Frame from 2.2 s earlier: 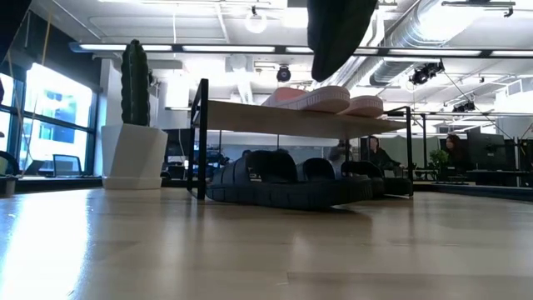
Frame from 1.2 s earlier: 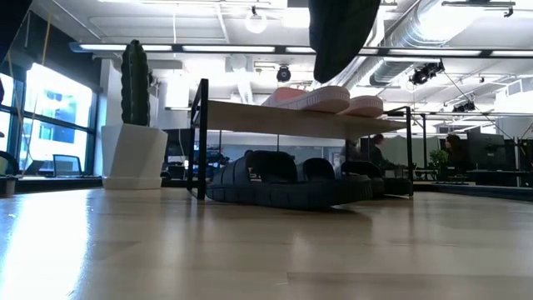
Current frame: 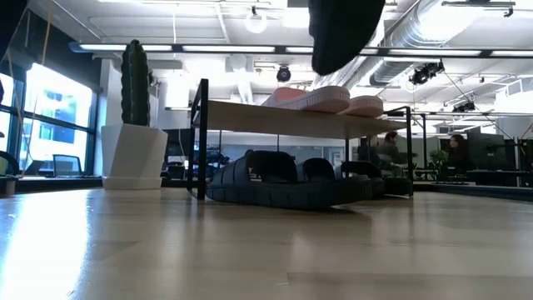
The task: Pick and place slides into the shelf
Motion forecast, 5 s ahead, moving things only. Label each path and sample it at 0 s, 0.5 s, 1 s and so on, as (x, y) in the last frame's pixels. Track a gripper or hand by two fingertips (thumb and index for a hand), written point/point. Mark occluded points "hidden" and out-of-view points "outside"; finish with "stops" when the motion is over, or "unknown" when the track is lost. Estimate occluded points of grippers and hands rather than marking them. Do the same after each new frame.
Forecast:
black slide sandal: (345, 28) (432, 22) (477, 76) (452, 120) (416, 133) (381, 146) (362, 149) (352, 149) (348, 149) (358, 147) (368, 150)
robot's right gripper: outside outside outside (527, 48)/(513, 47) (481, 115)/(470, 113) (425, 141)/(417, 139) (404, 142)/(398, 140) (379, 132)/(370, 130) (383, 136)/(365, 133) (397, 119)/(379, 120) (425, 125)/(404, 130)

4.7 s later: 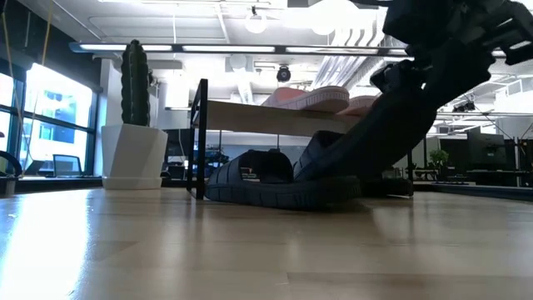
black slide sandal: (363, 147) (371, 152) (356, 152) (358, 158) (366, 181) (366, 181) (366, 181) (366, 181) (366, 181) (352, 181) (330, 179)
robot's right gripper: (415, 119)/(394, 124) (428, 133)/(408, 136) (400, 131)/(382, 129) (404, 130)/(379, 127) (456, 120)/(422, 131) outside outside (500, 146)/(500, 146) (449, 183)/(449, 183) (415, 203)/(415, 203) (381, 194)/(381, 194)

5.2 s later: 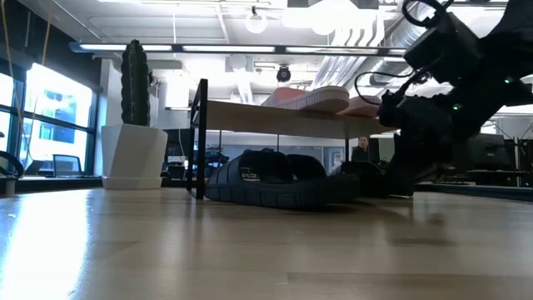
black slide sandal: (323, 178) (314, 174) (311, 174) stops
black slide sandal: (281, 182) (281, 182) (281, 182) (281, 182) (281, 182) (281, 182) (274, 181) (252, 181) (236, 179) (229, 178) (228, 178)
robot's left gripper: outside outside outside (366, 12)/outside (350, 105)/(382, 91) (368, 163)/(395, 159) (342, 196)/(360, 197) (288, 203)/(295, 206) (271, 193)/(271, 193) (255, 189)/(256, 190) (252, 184)/(253, 185)
robot's right gripper: (376, 193)/(376, 193) (362, 187)/(362, 187) (356, 182)/(356, 182) (378, 182)/(378, 182) (426, 143)/(426, 143) (443, 136)/(443, 136) (445, 137)/(445, 137) (445, 137)/(445, 137) (445, 137)/(445, 137) (449, 138)/(449, 138) (443, 132)/(443, 132)

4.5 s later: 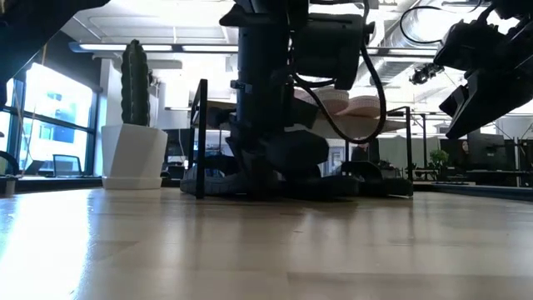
black slide sandal: (310, 178) (310, 178) (310, 178) (310, 178) (303, 178) (289, 178) (284, 178) stops
robot's left gripper: (254, 189)/(255, 190) (252, 184)/(253, 185) (271, 129)/(272, 129) outside outside outside outside outside outside outside outside
robot's right gripper: (449, 138)/(449, 138) (442, 131)/(442, 131) (406, 147)/(406, 147) (375, 175)/(375, 175) (357, 186)/(357, 186) (329, 192)/(329, 192) (327, 188)/(327, 188) (325, 185)/(325, 185) (325, 187)/(325, 187) (334, 196)/(334, 196) (366, 141)/(366, 141)

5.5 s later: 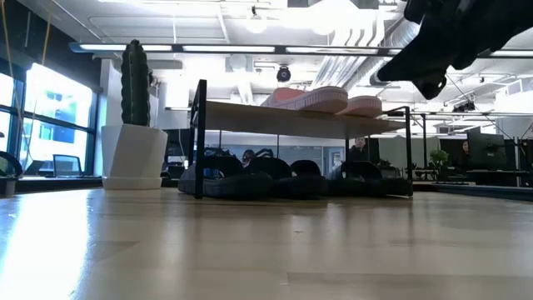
hand on the left: outside outside outside outside outside outside outside (4, 92)/(65, 45) (13, 111)/(93, 66) (24, 135)/(127, 92) (33, 153)/(153, 111)
robot's left gripper: outside outside (287, 32)/(287, 31) (262, 58)/(262, 58) (259, 101)/(260, 101) (259, 133)/(259, 133) (253, 147)/(254, 147) (251, 165)/(252, 165) (259, 169)/(260, 168) (271, 175)/(272, 175) (279, 181)/(279, 180)
robot's right gripper: (378, 78)/(378, 78) (373, 88)/(373, 88) (383, 128)/(383, 128) (381, 158)/(380, 156) (385, 150)/(386, 149) (396, 133)/(399, 135) (404, 138)/(405, 140) (402, 139)/(404, 141) (397, 139)/(400, 142) (398, 148)/(401, 149) (392, 177)/(395, 176)

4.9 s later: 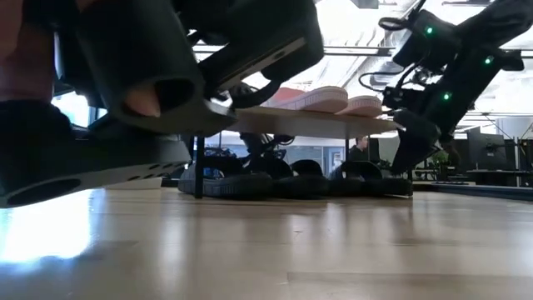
hand on the left: (33, 154)/(155, 113) (33, 148)/(147, 101) (33, 142)/(140, 88) (35, 129)/(133, 84) (37, 117)/(127, 80) (29, 117)/(116, 74) (21, 117)/(106, 69) (12, 117)/(96, 63) (10, 115)/(94, 62) (5, 109)/(72, 56) (3, 105)/(58, 50)
robot's left gripper: (277, 181)/(277, 180) (282, 181)/(283, 180) (282, 179)/(282, 178) (274, 183)/(275, 182) (273, 174)/(273, 174) (274, 171)/(274, 170) (271, 172)/(272, 172) stops
robot's right gripper: (392, 173)/(396, 172) (381, 178)/(385, 177) (379, 177)/(383, 177) (379, 178)/(383, 178) (380, 180)/(385, 180) (385, 187)/(386, 187) (394, 187)/(393, 182) (400, 186)/(402, 181) (396, 187)/(398, 183) (386, 165)/(390, 166) (391, 173)/(391, 173)

